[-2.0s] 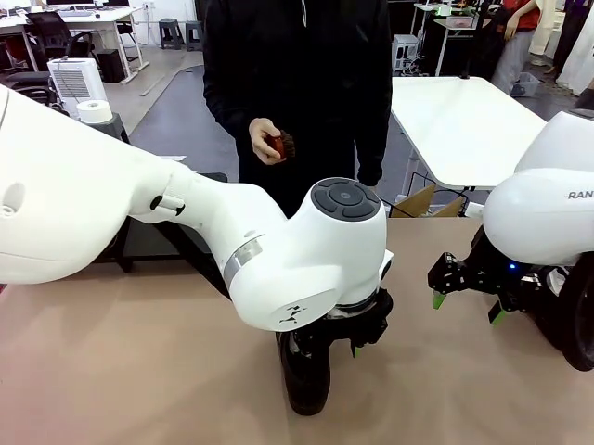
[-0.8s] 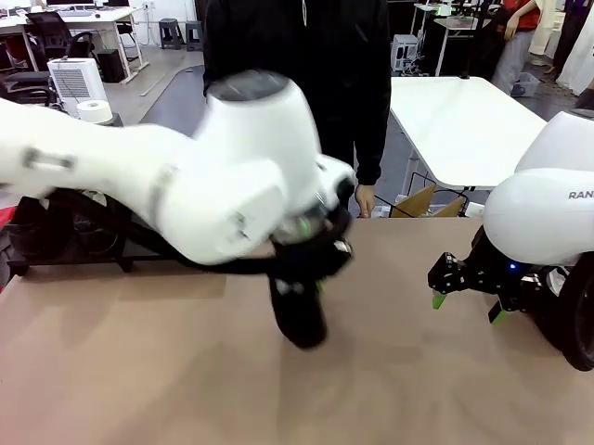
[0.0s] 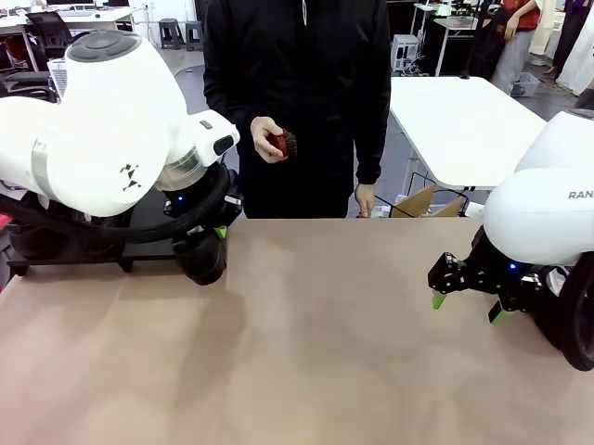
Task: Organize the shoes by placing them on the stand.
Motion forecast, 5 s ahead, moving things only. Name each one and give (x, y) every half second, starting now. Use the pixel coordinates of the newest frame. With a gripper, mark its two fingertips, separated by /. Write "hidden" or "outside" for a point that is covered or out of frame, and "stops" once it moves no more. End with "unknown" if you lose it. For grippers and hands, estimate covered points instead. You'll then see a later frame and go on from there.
black leather shoe: (200, 227) (188, 216) (174, 208) (167, 205) stops
robot's left gripper: (224, 232)/(222, 232) (186, 210)/(184, 210) (174, 203)/(172, 203) (179, 210)/(177, 210) (179, 207)/(177, 207) (178, 206)/(176, 206) (186, 205)/(163, 199) (178, 186)/(135, 178) (183, 194)/(141, 186) (194, 190)/(151, 182) (224, 208)/(178, 195)

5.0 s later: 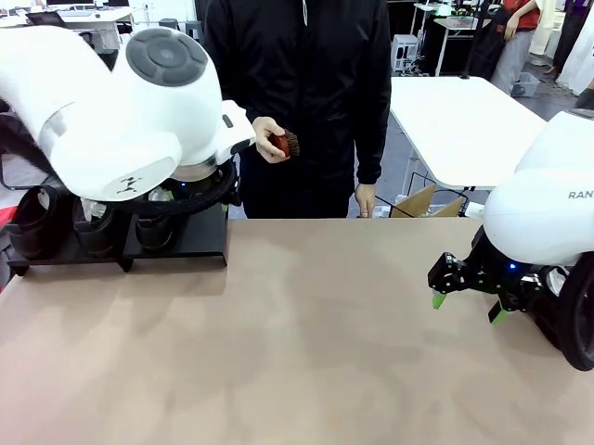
black leather shoe: (543, 299) (543, 299) (543, 299) (543, 299) (543, 299) (543, 299) (543, 299) (543, 299) (543, 299) (543, 294) (529, 275)
robot's left gripper: (224, 208)/(178, 195) (221, 219)/(176, 207) stops
robot's right gripper: (489, 320)/(437, 304) (489, 320)/(437, 304) (516, 293)/(462, 287) (565, 272)/(517, 276) (560, 277)/(514, 281) (557, 284)/(515, 291) (570, 296)/(527, 302) (560, 299)/(523, 304) (550, 302)/(534, 304) (542, 304)/(540, 304) (512, 265)/(510, 265)

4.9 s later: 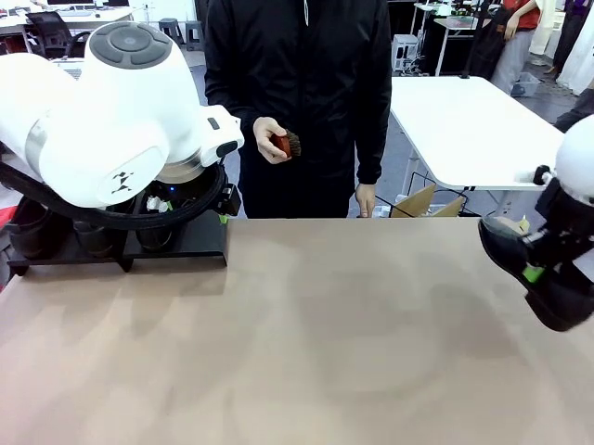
black leather shoe: (539, 274) (489, 276) (443, 280) (401, 290) (353, 303) (326, 319) (328, 331) stops
robot's right gripper: (528, 274)/(525, 274) (447, 279)/(444, 279) (448, 283)/(445, 283) (354, 302)/(351, 302) (303, 312)/(300, 312) (310, 327)/(308, 327) (313, 335)/(306, 335) (326, 327)/(294, 325) (337, 322)/(286, 319) (336, 324)/(286, 321) (342, 317)/(291, 316)

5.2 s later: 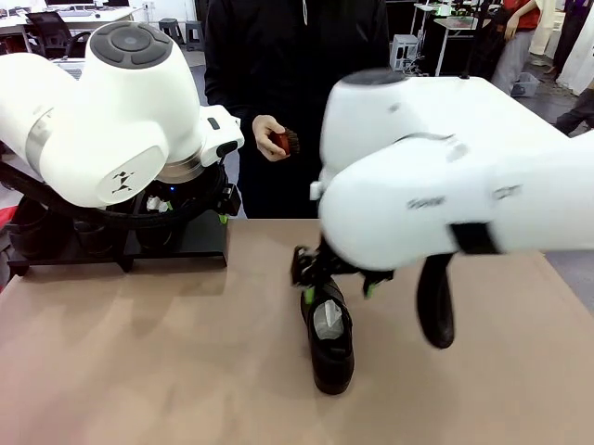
black leather shoe: (328, 331) (328, 331) (328, 331) (328, 331) (328, 331) (328, 331) (328, 331) (329, 326) (289, 256) (250, 218) (228, 207)
robot's left gripper: (224, 218)/(178, 206) (249, 248)/(200, 235) (306, 310)/(251, 304) (318, 331)/(264, 335) (331, 345)/(279, 350) (328, 345)/(288, 348) (318, 347)/(305, 348) (313, 348)/(311, 348) (278, 275)/(276, 275) (212, 221)/(210, 221) (216, 227)/(214, 227)
robot's right gripper: (367, 293)/(314, 294) (494, 282)/(440, 268) (524, 295)/(469, 276) (518, 293)/(463, 275) stops

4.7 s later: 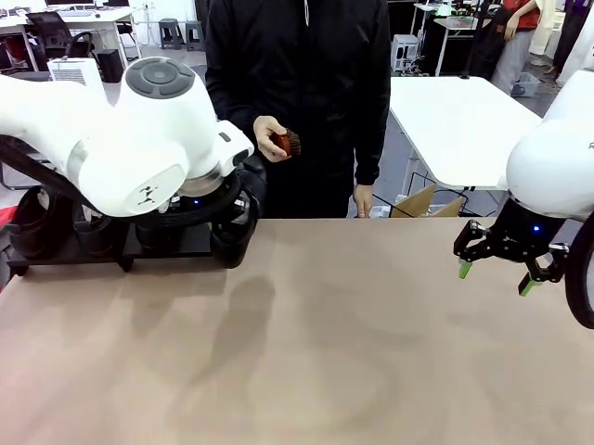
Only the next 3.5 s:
black leather shoe: (238, 211) (221, 204) (216, 204) (211, 204) stops
robot's left gripper: (219, 226)/(217, 226) (202, 220)/(200, 220) (200, 211)/(198, 211) (195, 213)/(193, 213) (190, 213)/(187, 213) (194, 202)/(171, 201) (195, 189)/(162, 189) (191, 190)/(159, 190)

